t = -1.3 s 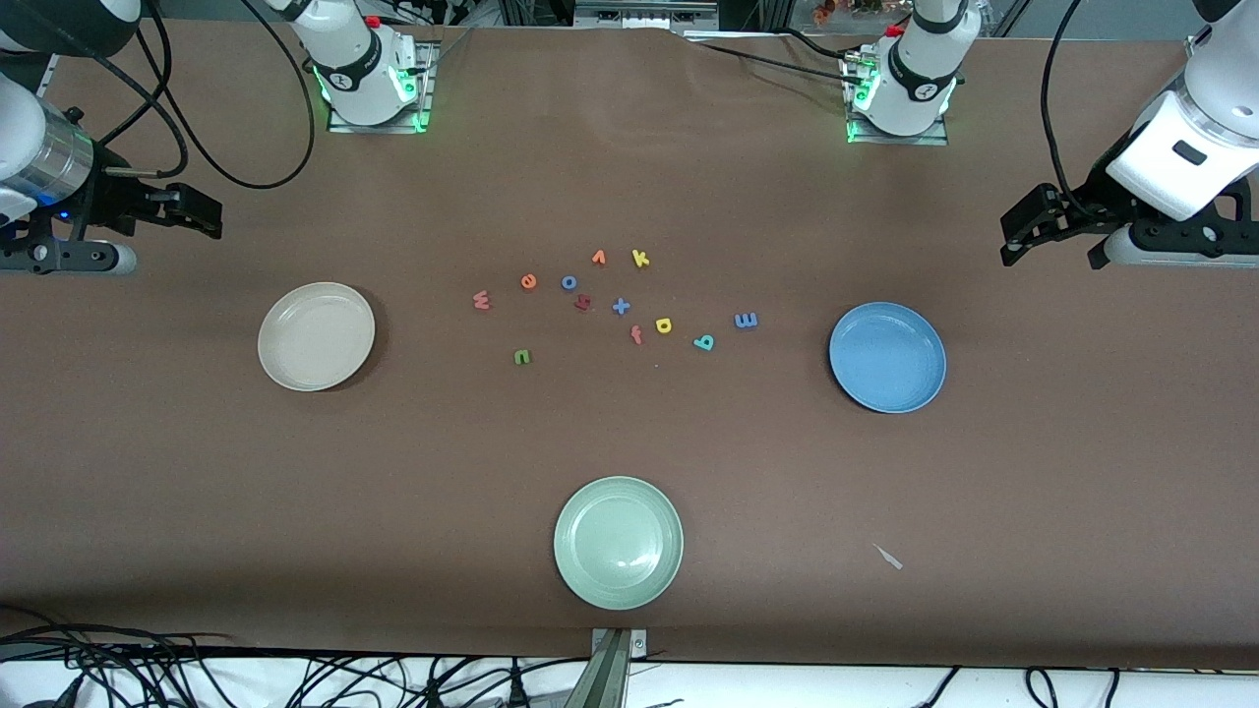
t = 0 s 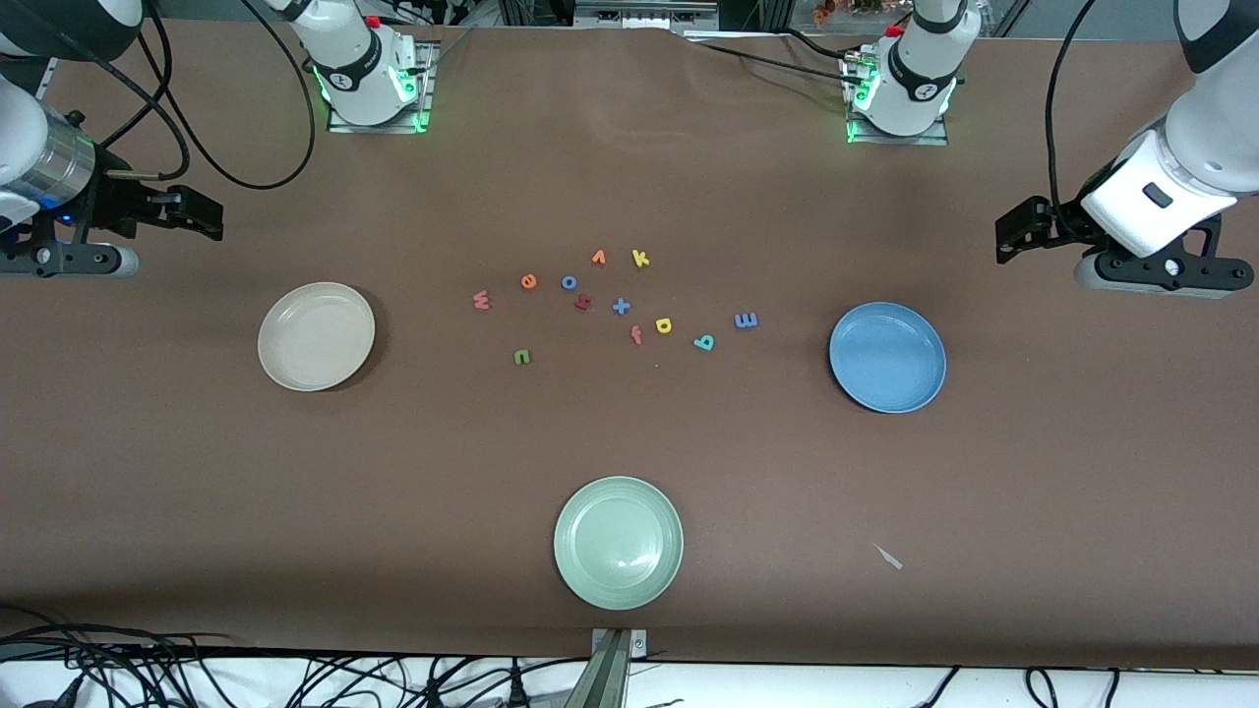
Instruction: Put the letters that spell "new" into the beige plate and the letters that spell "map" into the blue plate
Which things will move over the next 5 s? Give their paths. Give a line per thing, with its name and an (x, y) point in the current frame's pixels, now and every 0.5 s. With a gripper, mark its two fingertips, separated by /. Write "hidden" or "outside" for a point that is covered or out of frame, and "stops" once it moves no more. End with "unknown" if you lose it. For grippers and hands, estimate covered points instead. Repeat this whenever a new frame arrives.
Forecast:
robot's left gripper: (1001, 255)/(1080, 261) (1003, 254)/(1083, 262) (1013, 256)/(1095, 264) (1021, 258)/(1103, 265) stops

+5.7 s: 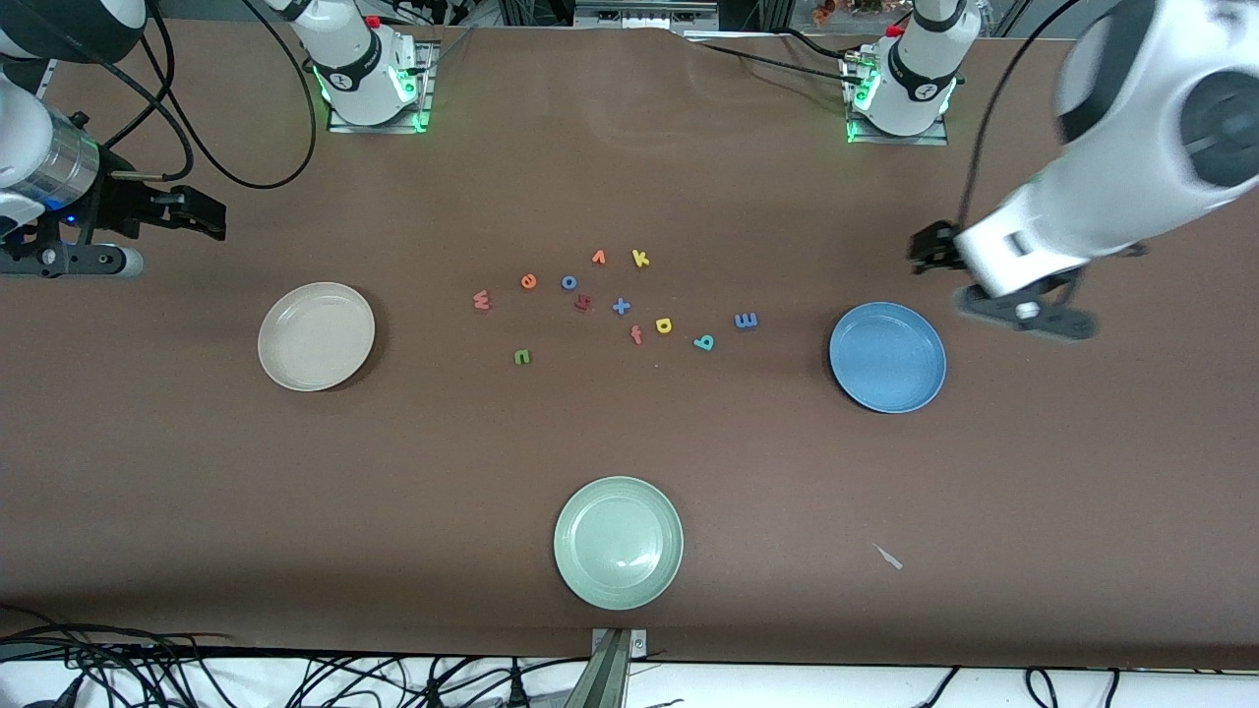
robot's left gripper: (925, 266)/(997, 284) (767, 289)/(820, 323) (752, 309)/(787, 351) (742, 298)/(769, 339) (736, 294)/(761, 335) (733, 297)/(754, 333) (742, 311)/(753, 331) (744, 316)/(751, 329) (788, 313)/(796, 327) (882, 343)/(888, 358) (877, 367)/(882, 381)
robot's right gripper: (143, 232)/(221, 233) (153, 236)/(231, 236) (241, 259)/(314, 248) (373, 315)/(431, 302) (436, 305)/(487, 294) (456, 296)/(505, 285) (450, 302)/(498, 291) (460, 304)/(495, 296) (472, 306)/(486, 302) (453, 310)/(467, 307) (354, 333)/(369, 327)

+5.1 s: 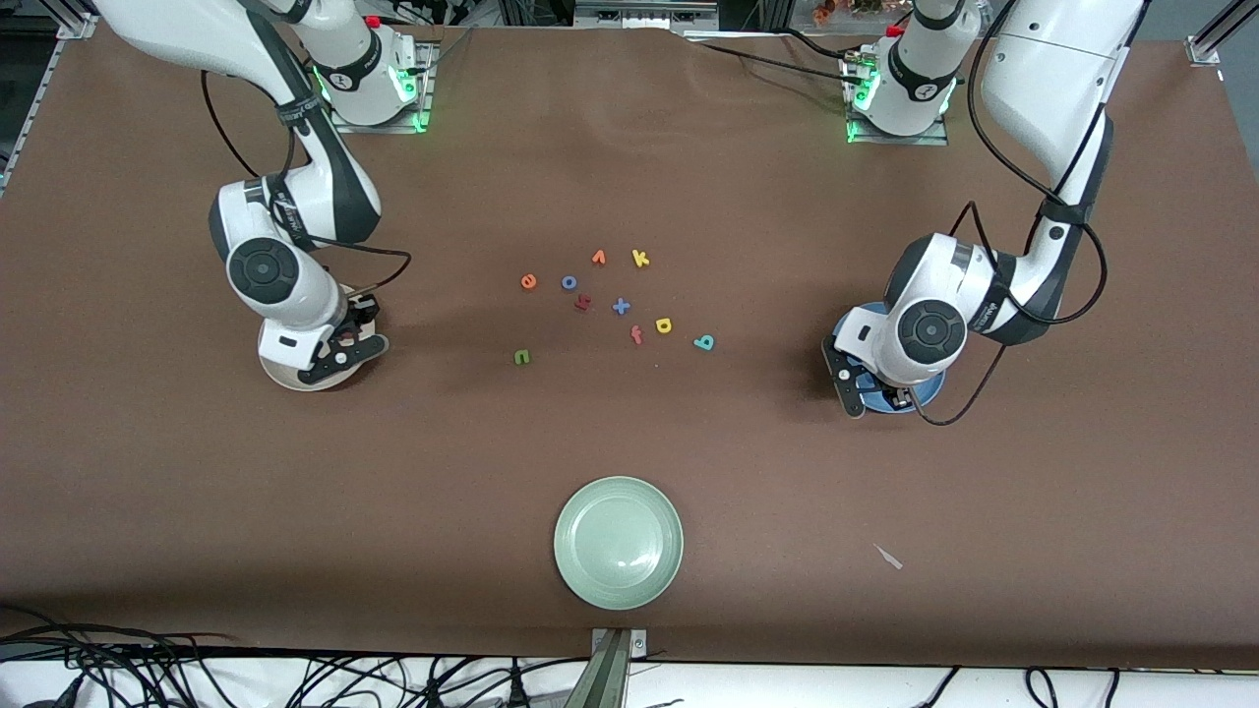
robot's left gripper: (877, 368)/(882, 382) (883, 356)/(902, 400) (858, 352)/(885, 399) (791, 356)/(836, 389) (708, 352)/(760, 360) (697, 352)/(747, 347) (697, 358)/(743, 337) (685, 363)/(720, 330) (684, 359)/(712, 331) (685, 354)/(704, 335) (693, 347)/(696, 344)
robot's right gripper: (341, 335)/(356, 329) (324, 341)/(349, 328) (359, 341)/(410, 323) (442, 340)/(494, 329) (479, 358)/(530, 350) (491, 358)/(541, 350) (498, 357)/(536, 351) (506, 357)/(531, 353) (511, 357)/(526, 355) (511, 358)/(525, 356) (446, 357)/(460, 353)

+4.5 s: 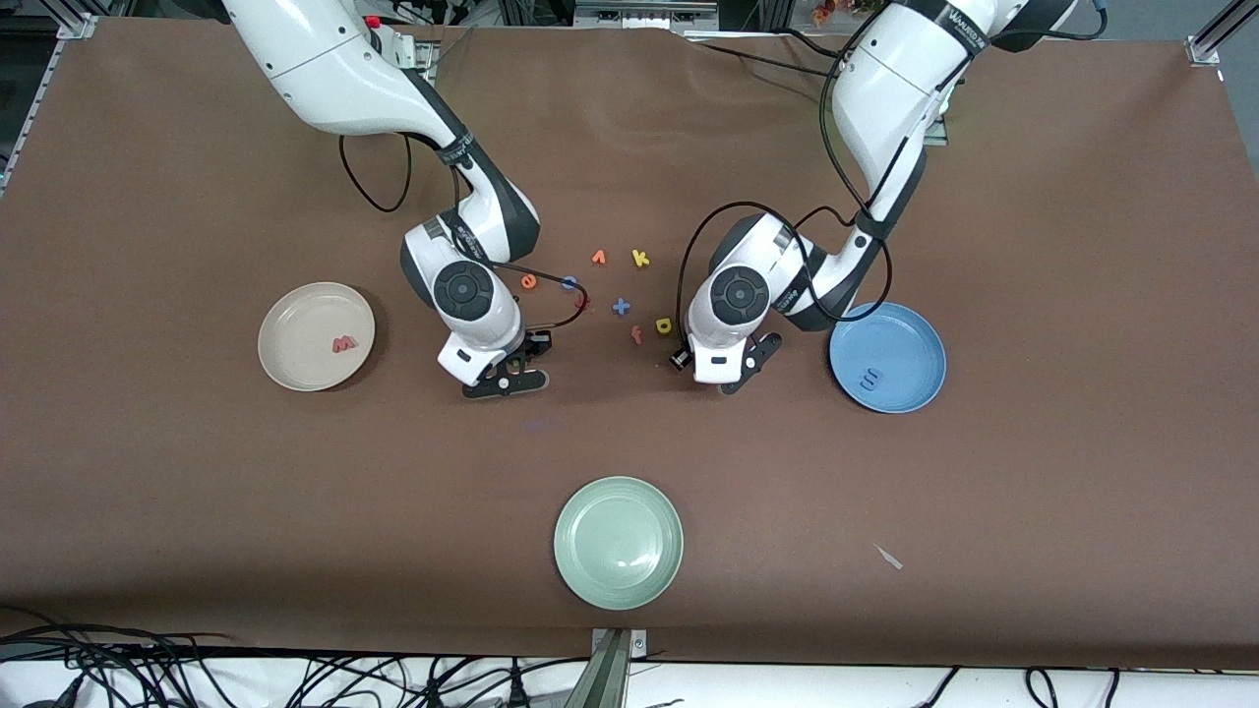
robot's left gripper: (685, 355)/(705, 335) (692, 348)/(696, 343) (698, 353)/(702, 350) (730, 361)/(734, 358) (847, 361)/(852, 358) (894, 337)/(900, 335) (875, 346)/(916, 335) (818, 353)/(877, 344) (806, 354)/(865, 347) stops
robot's right gripper: (512, 358)/(526, 356) (454, 359)/(469, 355) (366, 337)/(380, 330) (319, 332)/(336, 323) (336, 331)/(387, 310) (431, 300)/(483, 288) (484, 274)/(534, 266) (495, 274)/(543, 265) (503, 278)/(549, 269) (509, 279)/(546, 271) (513, 281)/(544, 273)

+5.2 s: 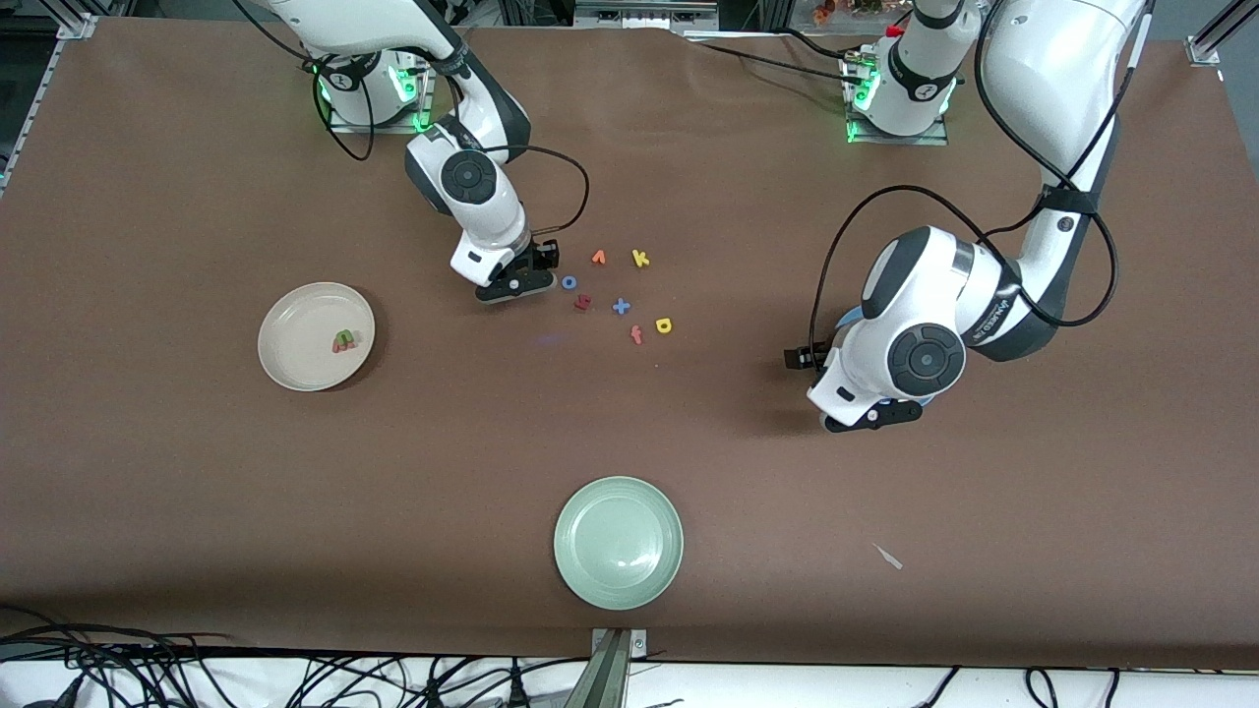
orange letter e: hidden hidden hidden hidden hidden hidden (382, 326) (360, 337) (330, 351) (319, 358) hidden
robot's left gripper: (801, 353)/(858, 344) (802, 353)/(859, 344) (790, 351)/(847, 344) (707, 340)/(761, 337) (659, 324)/(709, 325) (647, 321)/(687, 323) (655, 327)/(683, 327) (660, 326)/(675, 326) (700, 332)/(715, 331) (804, 356)/(820, 356) (850, 359)/(866, 359)
robot's right gripper: (513, 281)/(543, 274) (516, 282)/(540, 277) (518, 283)/(537, 278) (520, 283)/(535, 279) (521, 284)/(535, 281) (484, 303)/(500, 299) (399, 319)/(415, 313) (343, 328)/(359, 324) (306, 344)/(339, 335) (296, 337)/(351, 321) (279, 317)/(340, 301)

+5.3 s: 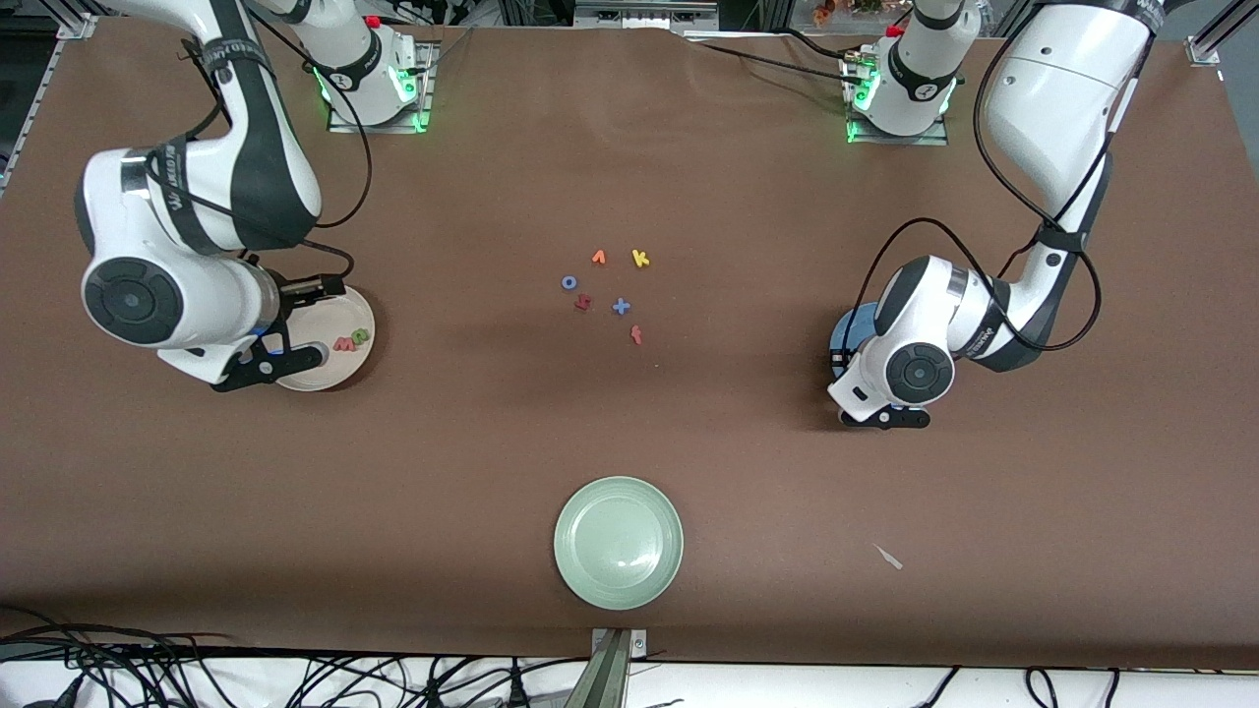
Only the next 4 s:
robot's left gripper: (857, 354)/(873, 354) (848, 355)/(886, 355) (830, 366)/(887, 368) (844, 393)/(906, 394) (894, 391)/(965, 390) (1002, 333)/(1083, 331) (1041, 286)/(1123, 287) (1032, 265)/(1115, 268) (1038, 264)/(1121, 267)
robot's right gripper: (266, 307)/(330, 291) (223, 269)/(294, 252) (163, 239)/(239, 226) (146, 232)/(224, 221) (141, 232)/(219, 221) stops

